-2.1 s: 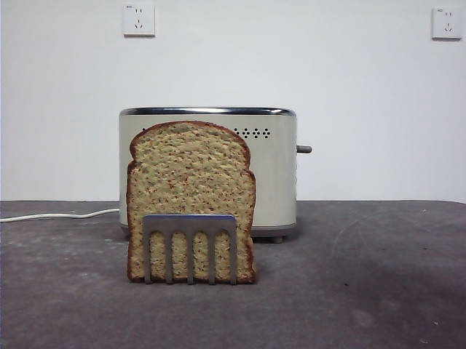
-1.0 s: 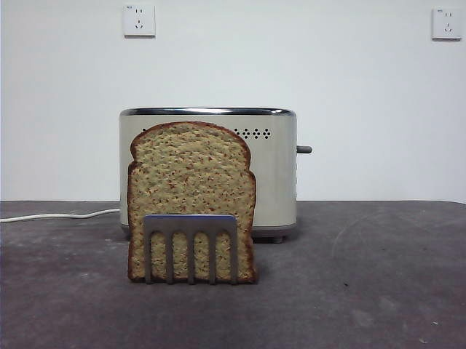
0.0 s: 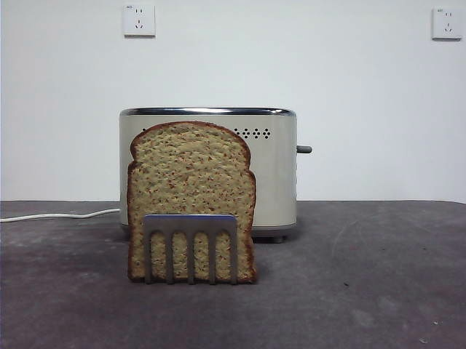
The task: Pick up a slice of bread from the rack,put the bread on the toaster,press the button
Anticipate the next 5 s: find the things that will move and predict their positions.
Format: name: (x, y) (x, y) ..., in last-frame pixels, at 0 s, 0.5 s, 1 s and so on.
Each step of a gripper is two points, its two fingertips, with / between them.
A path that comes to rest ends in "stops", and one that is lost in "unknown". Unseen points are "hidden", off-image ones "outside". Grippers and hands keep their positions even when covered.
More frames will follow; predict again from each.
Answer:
slice of bread: (191, 203) (191, 203) (191, 203) (194, 188) (200, 102) (204, 18) (201, 63) (207, 89) (207, 103) (206, 119) (206, 123)
left gripper: outside (180, 54)/(184, 29) (194, 138)/(194, 121) (196, 135)/(197, 129) (199, 111)/(200, 105) outside (200, 28)/(201, 25) (209, 58)/(210, 54) outside outside outside
right gripper: outside outside outside outside outside outside outside outside outside (309, 79)/(309, 76) (303, 125)/(304, 123)

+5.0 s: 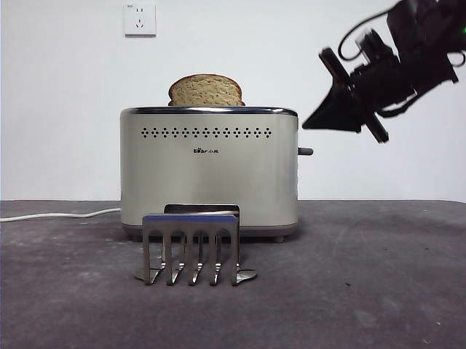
slice of bread: (206, 123) (206, 129) (206, 151) (206, 151) (204, 139) (201, 121) stops
grey toaster lever: (305, 151) (305, 158) (304, 183) (304, 183) (304, 170) (304, 151) stops
right gripper: (303, 127)/(304, 125) (304, 152)/(304, 150) (302, 177)/(303, 174) (302, 177)/(303, 174) (314, 120)/(315, 117) (331, 40)/(331, 37) outside outside outside outside outside

